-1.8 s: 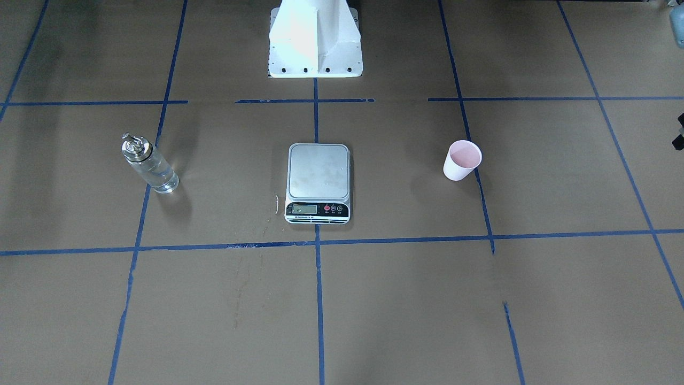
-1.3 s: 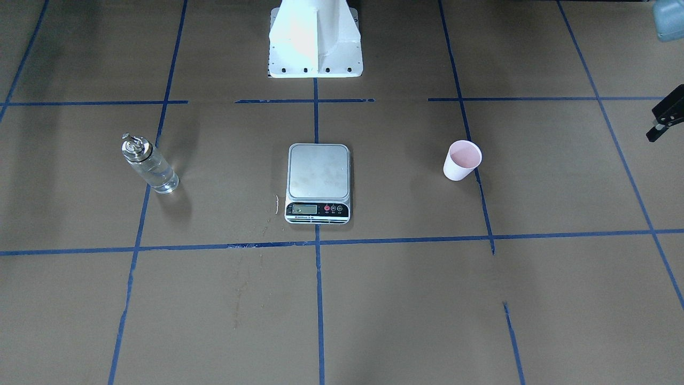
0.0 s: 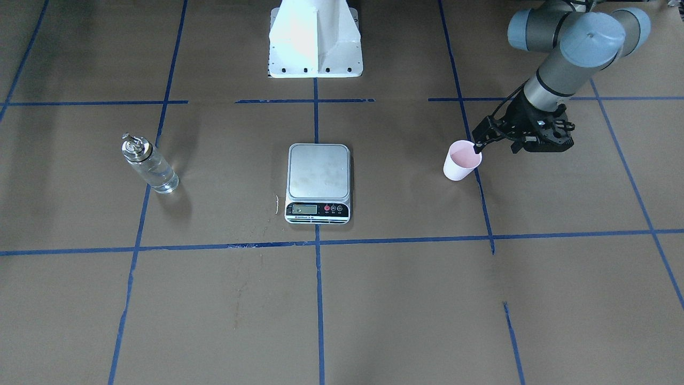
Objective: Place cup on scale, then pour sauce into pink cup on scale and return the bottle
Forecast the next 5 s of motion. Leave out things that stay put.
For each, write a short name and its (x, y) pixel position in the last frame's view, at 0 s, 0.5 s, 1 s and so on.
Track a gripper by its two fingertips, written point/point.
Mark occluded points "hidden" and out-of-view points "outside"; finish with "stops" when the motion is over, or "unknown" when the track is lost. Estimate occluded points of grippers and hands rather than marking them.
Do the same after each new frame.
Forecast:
pink cup: (462, 160) (462, 160) (435, 158) (391, 154) (347, 150) (326, 152) (312, 155) stops
robot's left gripper: (510, 151)/(476, 151) (492, 155)/(461, 155) (473, 155)/(466, 155) (433, 146)/(431, 146) (364, 144)/(363, 144) (332, 141)/(331, 142) (324, 149)/(323, 149) (326, 152)/(324, 152) (333, 149)/(323, 151) (360, 116)/(324, 119) (375, 117)/(336, 119)
robot's right gripper: outside outside outside outside outside outside outside outside outside outside (29, 106)/outside

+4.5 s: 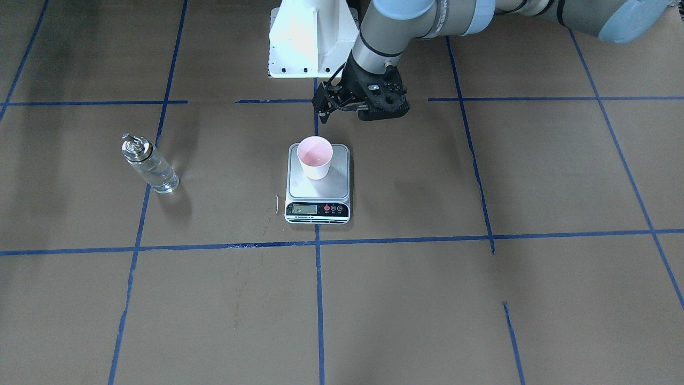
robot's left gripper: (358, 118)/(323, 121) (374, 116)/(335, 118) (395, 134)/(355, 135) (477, 158)/(433, 154) (550, 162)/(502, 156) (560, 162)/(512, 157) stops
robot's right gripper: outside (23, 108)/outside (114, 86)/(72, 91) (164, 97)/(122, 97) (179, 118)/(138, 116) (182, 141)/(143, 139) (177, 149)/(137, 147) (178, 156)/(139, 155) (176, 160)/(137, 159) (172, 163)/(131, 162) (170, 167)/(129, 165)

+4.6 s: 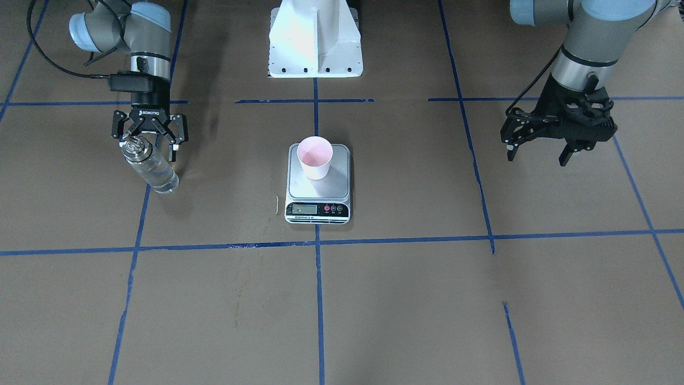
clear glass bottle with metal spout: (151, 165) (151, 165) (151, 165) (151, 165) (151, 165) (173, 159) (200, 151) (227, 143) (236, 140) (238, 141) (241, 146)
robot's right gripper: (170, 165)/(130, 163) (171, 167)/(130, 165) (170, 173)/(130, 170) (168, 177)/(128, 174) (165, 180)/(136, 178) (182, 173)/(152, 175) (212, 165)/(181, 168) (250, 157)/(219, 158) (256, 153)/(227, 154) (252, 155)/(227, 151) (253, 162)/(233, 155)

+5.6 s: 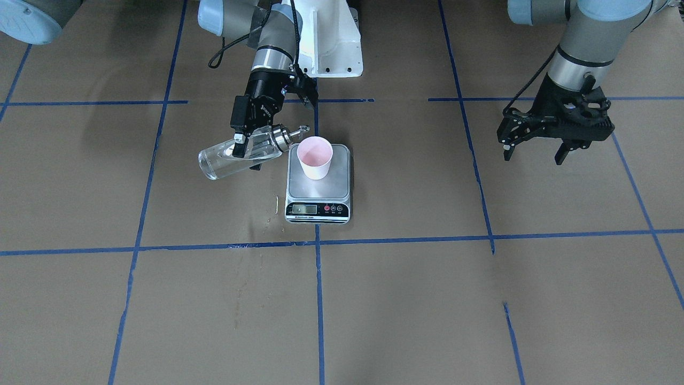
robot's right gripper: (254, 170)/(239, 160) (254, 175)/(243, 163) (252, 176)/(244, 163) (249, 177)/(245, 163) (247, 176)/(247, 162) (245, 175)/(248, 161) (244, 173)/(250, 159) (244, 173)/(250, 158) (245, 172)/(252, 157) (245, 172)/(252, 157) (235, 176)/(235, 160)

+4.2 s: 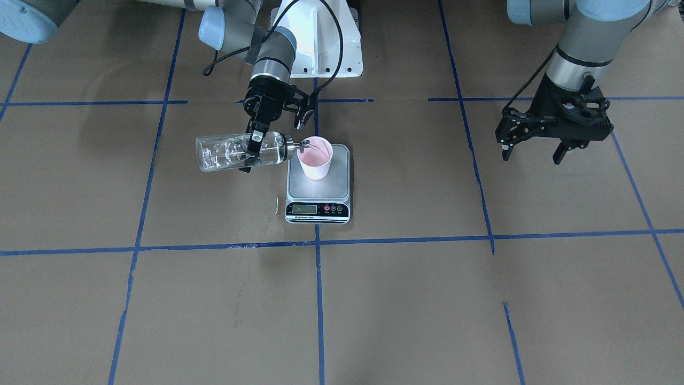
clear glass bottle with metal spout: (245, 151) (237, 155) (230, 159) (223, 162) (217, 163) (210, 163) (182, 160) (158, 159) (146, 159) (142, 159) (140, 159)
robot's right gripper: (245, 171)/(252, 157) (244, 172)/(250, 157) (231, 178)/(226, 163) (240, 179)/(224, 166) (254, 179)/(227, 171) (240, 178)/(210, 178) (200, 174)/(170, 177) (162, 174)/(132, 177) stops

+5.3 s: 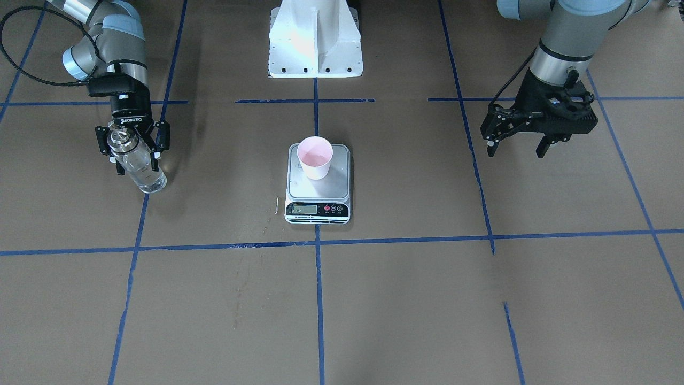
robot's right gripper: (155, 173)/(125, 177) (156, 173)/(126, 176) (158, 171)/(129, 175) (160, 166)/(119, 171) (160, 165)/(118, 169) (162, 161)/(121, 166) (162, 156)/(122, 162) (160, 144)/(121, 151) (146, 127)/(108, 134) (111, 122)/(72, 130) (81, 141)/(41, 149)

